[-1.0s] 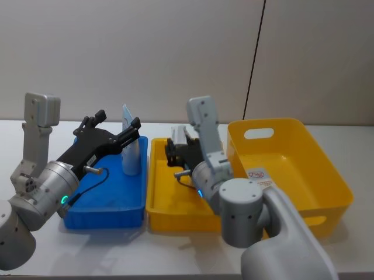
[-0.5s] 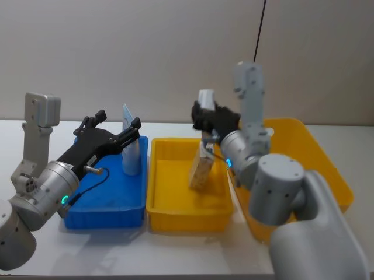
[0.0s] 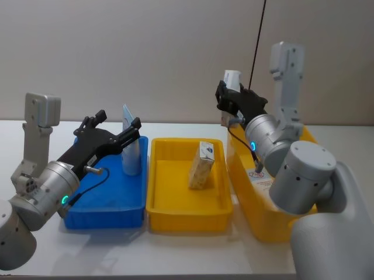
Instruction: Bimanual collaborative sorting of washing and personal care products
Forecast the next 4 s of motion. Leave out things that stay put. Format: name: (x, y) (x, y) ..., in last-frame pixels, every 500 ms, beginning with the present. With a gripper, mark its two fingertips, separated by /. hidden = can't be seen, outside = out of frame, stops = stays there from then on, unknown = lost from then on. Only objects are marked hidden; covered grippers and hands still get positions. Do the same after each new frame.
orange-patterned soap carton: (230, 99) (250, 107) (252, 124) (253, 141) (255, 157) stops
robot's left gripper: (103, 112)/(137, 121) (103, 112)/(137, 121) (103, 112)/(137, 121) (103, 112)/(137, 121) (103, 112)/(137, 121) (103, 112)/(137, 121) (103, 112)/(137, 121) (103, 112)/(137, 121) (100, 121)/(135, 132)
robot's right gripper: (219, 84)/(233, 86) (240, 90)/(254, 92) (259, 108)/(273, 110) (263, 119)/(279, 121) (257, 121)/(289, 125) (248, 117)/(283, 120) (229, 112)/(264, 113) (208, 115)/(242, 111) (212, 119)/(246, 115)

